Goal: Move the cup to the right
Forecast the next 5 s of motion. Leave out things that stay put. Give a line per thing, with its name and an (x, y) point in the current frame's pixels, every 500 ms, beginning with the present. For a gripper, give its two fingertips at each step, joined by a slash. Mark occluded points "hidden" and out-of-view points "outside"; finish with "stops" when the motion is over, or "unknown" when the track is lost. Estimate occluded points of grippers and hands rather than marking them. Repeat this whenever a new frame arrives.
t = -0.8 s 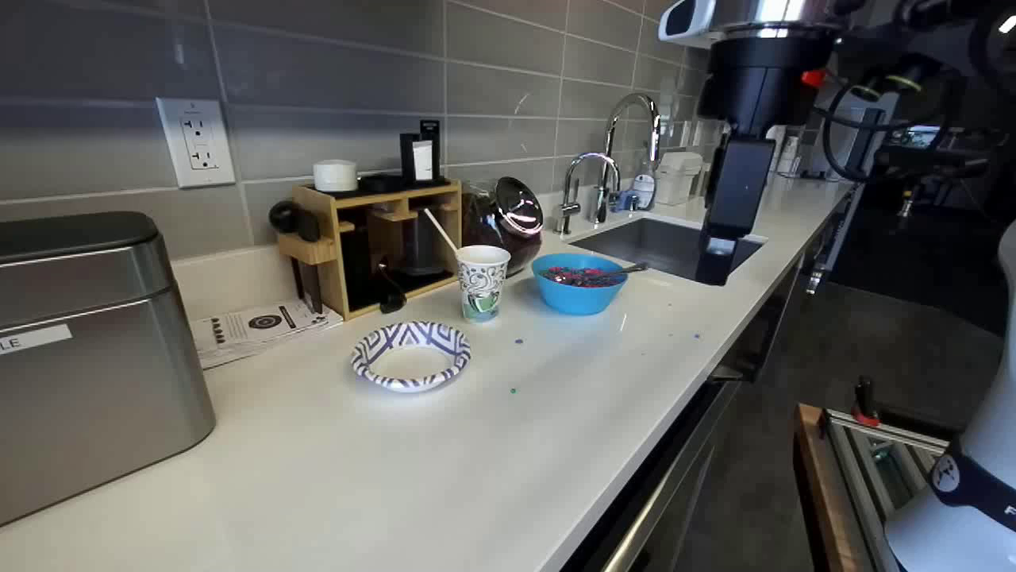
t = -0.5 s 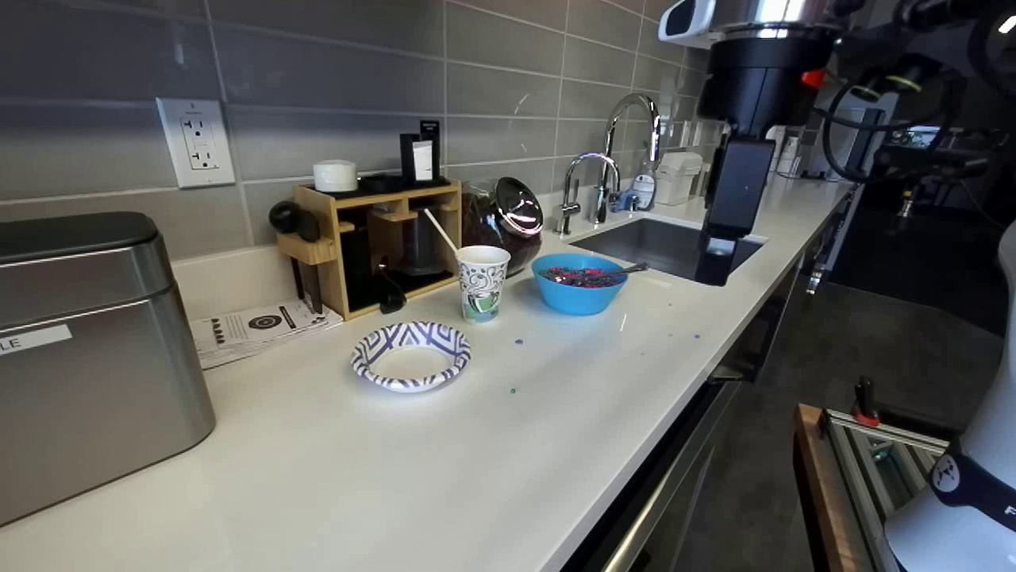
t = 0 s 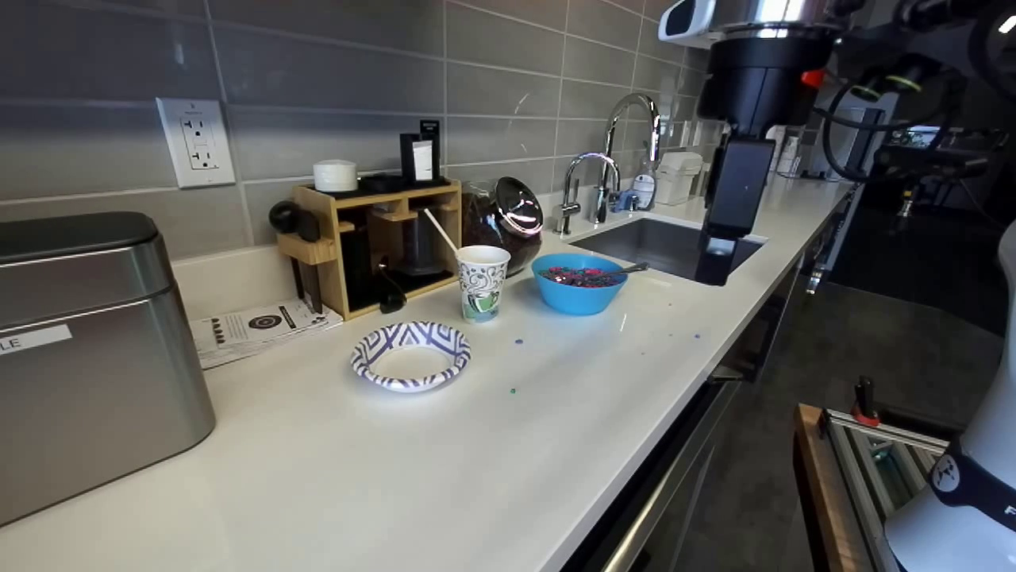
patterned paper cup with stirrer: (483, 283) (483, 283) (483, 283) (483, 283) (483, 283) (483, 283) (483, 283) (480, 284) (475, 280) (481, 272) (514, 258)
gripper: (707, 251)/(707, 281) (673, 234)/(650, 243) (612, 224)/(566, 216) (574, 229)/(519, 219) (561, 241)/(507, 232) (550, 241)/(497, 229) (534, 259)/(483, 249) (508, 273)/(485, 269) (499, 270)/(499, 270) (504, 264)/(504, 264) (531, 252)/(531, 252)

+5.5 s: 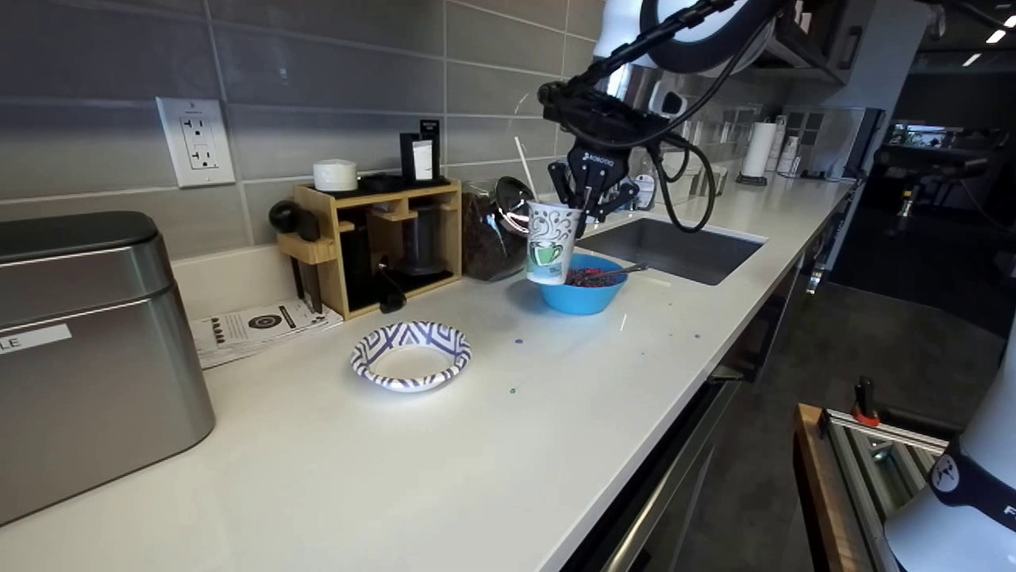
patterned paper cup with stirrer: (551, 241) (608, 231) (630, 223) (636, 204) (618, 186) (588, 187) (574, 208) (561, 230) (559, 234) stops
gripper: (576, 236)/(576, 236) (633, 228)/(633, 228) (654, 221)/(654, 221) (657, 199)/(657, 199) (637, 183)/(637, 183) (603, 185)/(603, 185) (583, 211)/(583, 211) (573, 229)/(573, 229) (574, 237)/(568, 233) (594, 216)/(569, 203) (646, 192)/(603, 179)

